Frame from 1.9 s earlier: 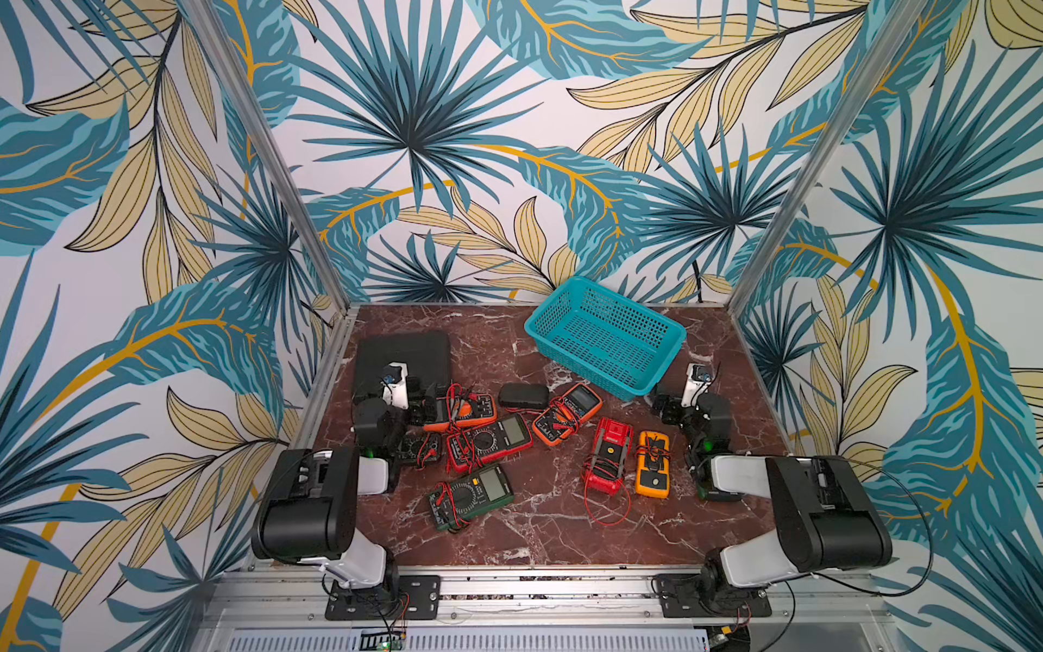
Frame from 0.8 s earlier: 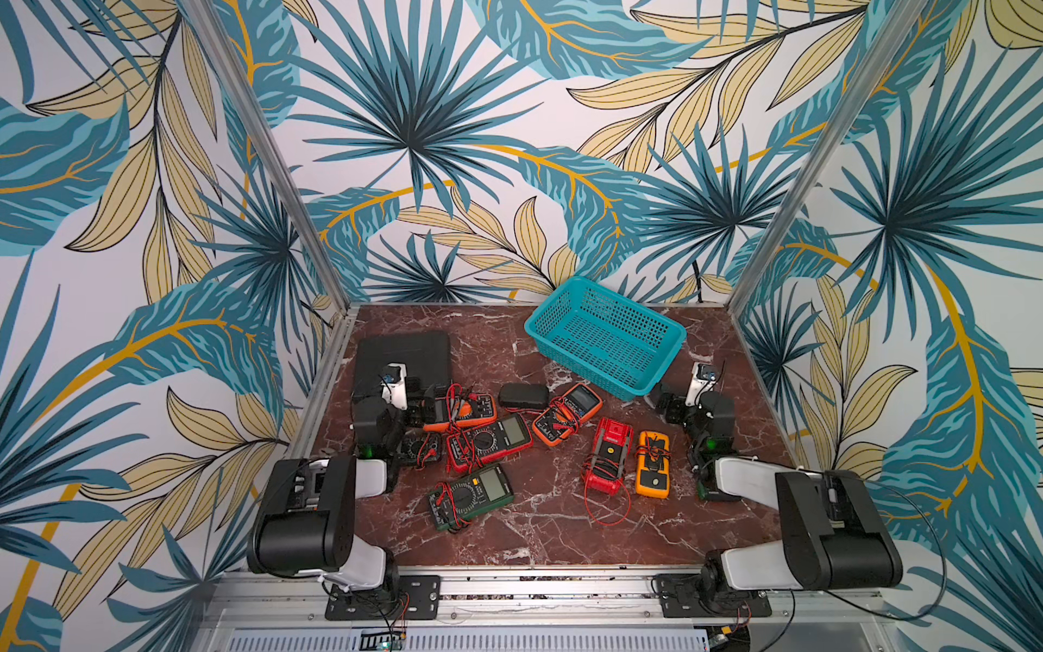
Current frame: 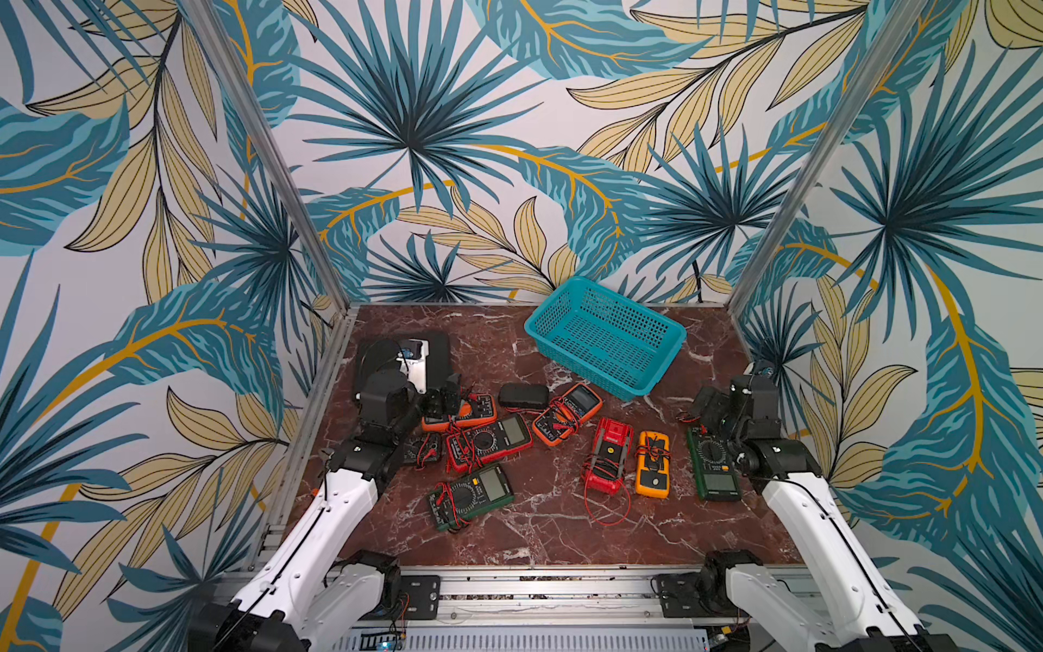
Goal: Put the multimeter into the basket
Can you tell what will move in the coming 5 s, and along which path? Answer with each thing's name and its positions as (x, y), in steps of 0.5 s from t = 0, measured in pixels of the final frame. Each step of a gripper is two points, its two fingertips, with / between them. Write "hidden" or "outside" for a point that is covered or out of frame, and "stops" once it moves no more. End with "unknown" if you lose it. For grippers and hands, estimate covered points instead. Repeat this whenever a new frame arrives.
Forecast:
small red multimeter: (610, 456) (610, 456) (610, 456) (610, 457) (611, 458) (607, 457) (598, 420) (589, 330) (584, 295) (583, 283) (580, 278)
left gripper: (455, 385)/(456, 412) (556, 412)/(549, 442) (617, 435)/(603, 465) (617, 452)/(622, 475) (596, 462)/(628, 478) (592, 459)/(624, 478) (582, 439)/(611, 460) (569, 364)/(593, 377) (564, 330)/(587, 338) (562, 319)/(585, 327) (558, 315)/(583, 323)

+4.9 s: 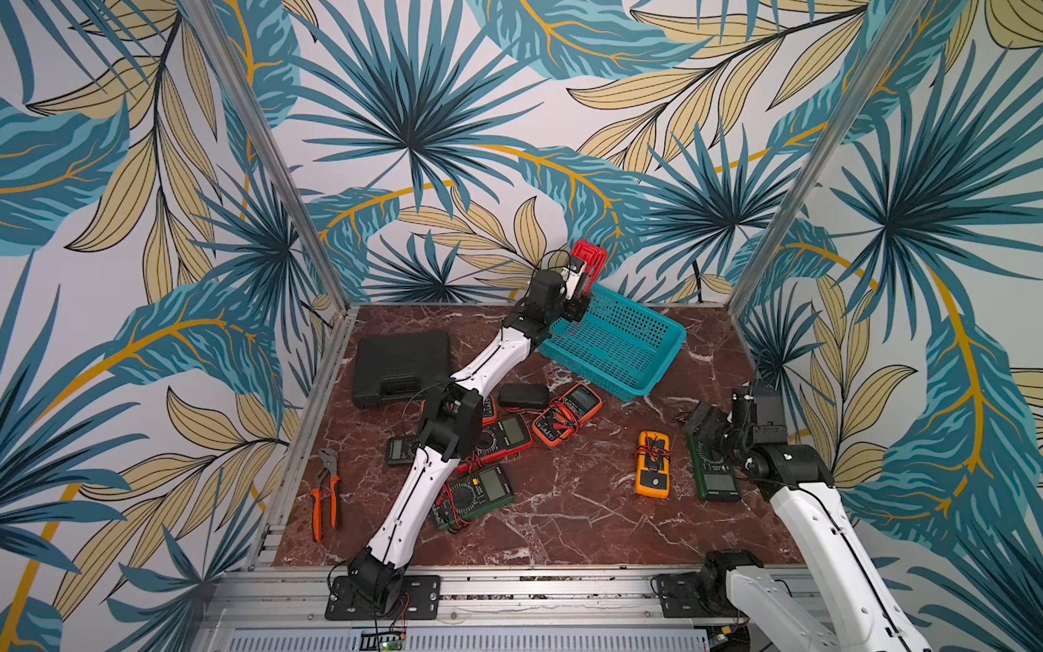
teal plastic basket: (605, 336) (604, 336) (593, 341) (585, 339) stops
small red multimeter: (580, 274) (578, 307) (564, 333) (548, 337) stops
left gripper: (559, 311)/(583, 319) (555, 335)/(578, 343) (541, 350)/(566, 359) (531, 350)/(557, 359) (528, 350)/(563, 358) (528, 346)/(566, 354) (534, 348)/(566, 359) (542, 410)/(566, 422) (543, 432)/(571, 447) (538, 425)/(569, 444) (541, 424)/(571, 447)

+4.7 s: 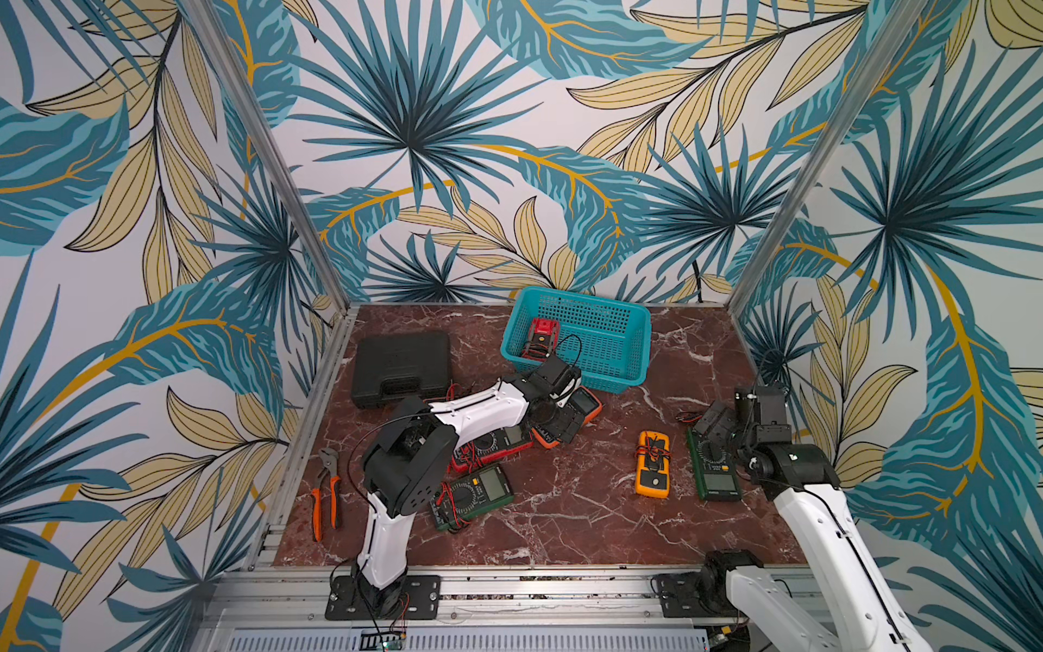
orange and grey multimeter: (566, 417) (571, 421) (574, 423) (575, 425) (567, 426) (564, 411) (571, 370) (581, 320) (582, 332) (579, 341) (577, 346)
left gripper: (536, 422)/(567, 443) (543, 426)/(573, 449) (547, 430)/(577, 452) (550, 434)/(580, 453) (544, 440)/(573, 457) (542, 430)/(571, 443) (553, 393)/(580, 404) (566, 347)/(592, 354) (566, 355)/(592, 362) stops

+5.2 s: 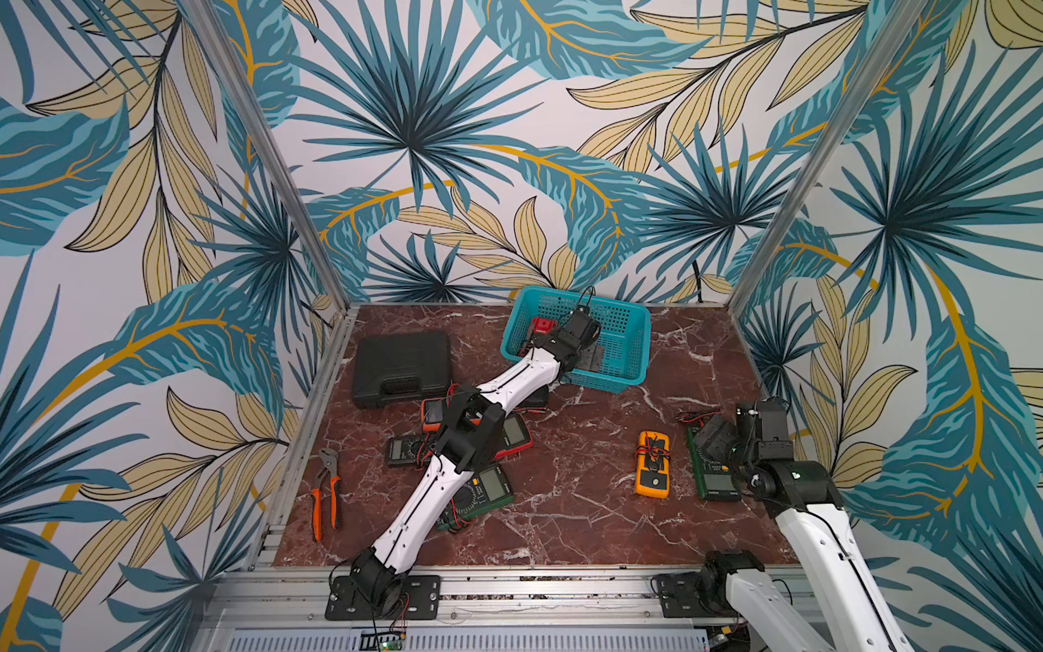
yellow multimeter: (654, 465) (654, 465) (654, 465) (654, 465) (654, 465) (654, 464) (654, 462) (658, 445) (658, 378) (623, 333) (611, 342)
left gripper: (561, 359)/(598, 367) (561, 349)/(600, 357) (552, 355)/(577, 365) (526, 377)/(536, 400) (510, 397)/(515, 423) (510, 396)/(515, 422) (510, 395)/(515, 421) (510, 394)/(515, 421) (508, 394)/(513, 421) (508, 401)/(515, 425) (512, 404)/(520, 430)
right gripper: (711, 417)/(694, 445) (702, 417)/(688, 445) (676, 425)/(665, 458) (650, 434)/(670, 458) (632, 438)/(673, 454) (632, 444)/(673, 452) (635, 447)/(672, 454) (642, 434)/(676, 443) (642, 368)/(676, 380) (606, 326)/(639, 336) (595, 334)/(627, 342)

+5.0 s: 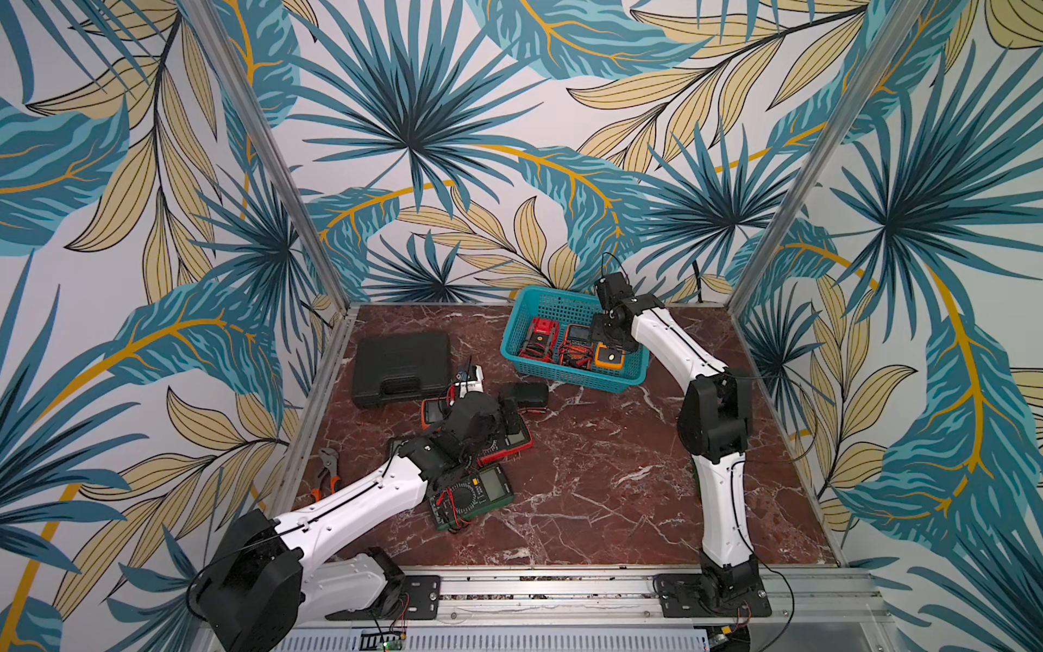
dark green multimeter: (471, 497) (471, 497) (471, 497) (471, 497) (471, 497) (471, 497) (481, 496) (517, 490) (559, 484) stops
left gripper: (512, 404)/(520, 430) (513, 406)/(521, 432) (513, 406)/(521, 432) (498, 427)/(512, 442) (478, 454)/(500, 454) (434, 495)/(466, 484) (450, 517)/(475, 493) (492, 516)/(513, 490) (536, 510)/(556, 486) (525, 484)/(544, 513) (530, 481)/(551, 510)
right gripper: (595, 334)/(627, 342) (593, 346)/(627, 355) (589, 349)/(633, 360) (606, 344)/(639, 360) (628, 339)/(644, 359) (665, 347)/(661, 373) (680, 350)/(674, 380) (684, 351)/(678, 382) stops

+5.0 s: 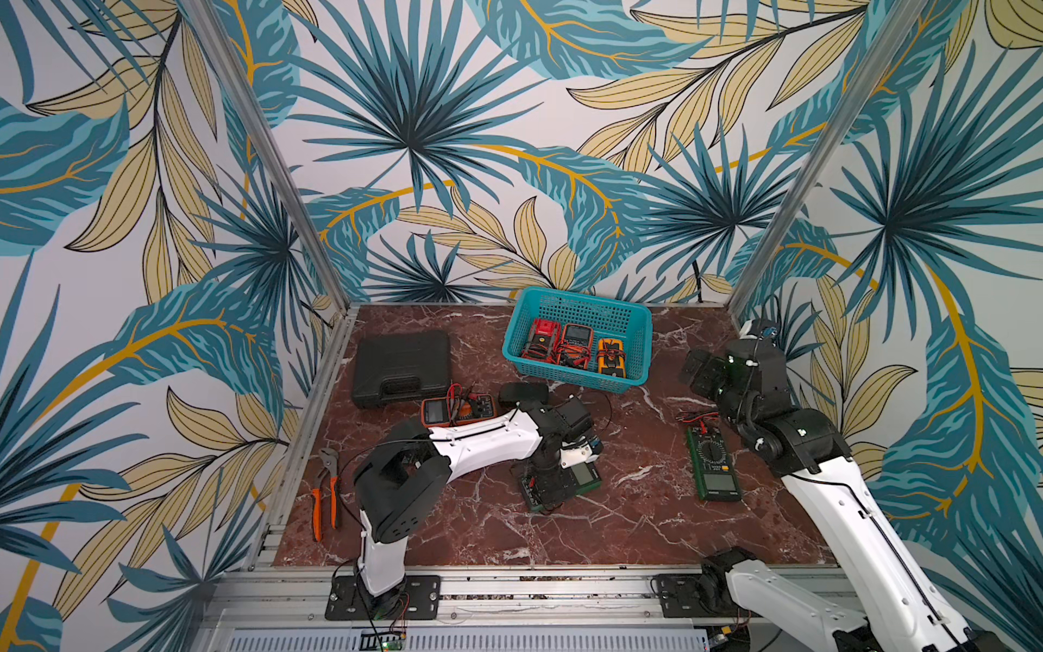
dark green multimeter: (559, 486) (556, 482) (554, 474) (559, 468) (556, 390) (547, 315) (546, 315) (546, 328) stops
left gripper: (530, 481)/(551, 510) (532, 475)/(552, 505) (534, 468)/(553, 497) (538, 462)/(557, 491) (542, 404)/(568, 415) (531, 336)/(555, 342) (531, 334)/(556, 341) (530, 348)/(556, 354) (529, 349)/(558, 357) (526, 347)/(561, 355) (525, 341)/(561, 349)
right gripper: (689, 352)/(683, 383) (688, 353)/(681, 383) (688, 354)/(681, 383) (688, 355)/(681, 385) (689, 357)/(683, 388) (688, 358)/(681, 389) (678, 359)/(671, 390) (671, 362)/(664, 390) stops

